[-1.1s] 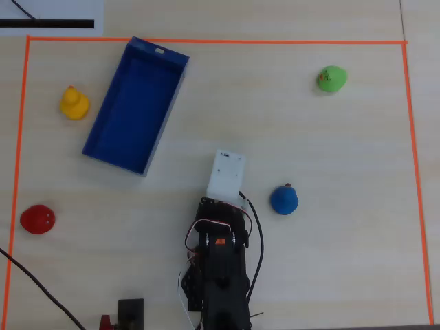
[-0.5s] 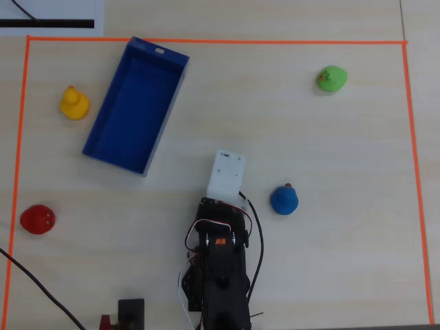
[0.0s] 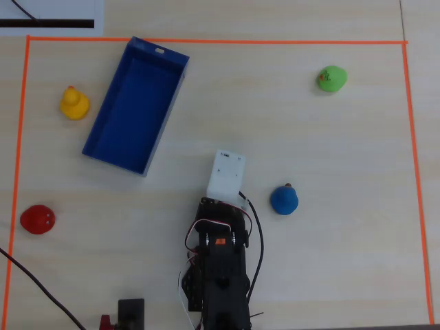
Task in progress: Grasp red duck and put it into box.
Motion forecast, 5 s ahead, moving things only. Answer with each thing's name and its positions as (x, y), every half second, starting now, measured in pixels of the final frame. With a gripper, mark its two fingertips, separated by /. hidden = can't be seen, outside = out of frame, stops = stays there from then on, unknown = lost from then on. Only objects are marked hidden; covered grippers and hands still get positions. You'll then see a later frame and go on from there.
red duck: (38, 219) (38, 219) (38, 219) (38, 219) (38, 219) (38, 219) (38, 219) (38, 219) (38, 219) (37, 219) (50, 209)
gripper: (218, 204)/(216, 203) (218, 204)/(216, 203) (218, 204)/(216, 203) (218, 204)/(215, 203) (214, 182)/(195, 179) (128, 180)/(97, 182) (70, 206)/(37, 214) (66, 206)/(31, 214) (60, 210)/(25, 218) (66, 214)/(34, 221) (72, 209)/(66, 210)

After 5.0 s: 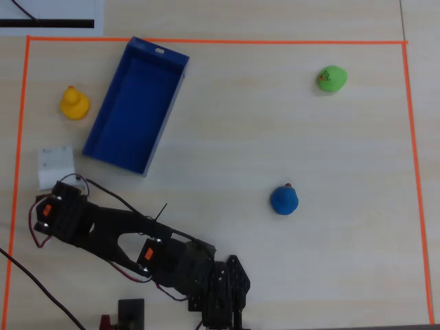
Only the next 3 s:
red duck: (50, 209) (100, 127) (134, 102) (139, 107) stops
gripper: (72, 209)/(66, 210) (99, 114)/(93, 113) (146, 103)/(130, 99) (161, 127)/(160, 127) (200, 177)/(200, 177) (209, 200)/(209, 200) (215, 203)/(213, 202)

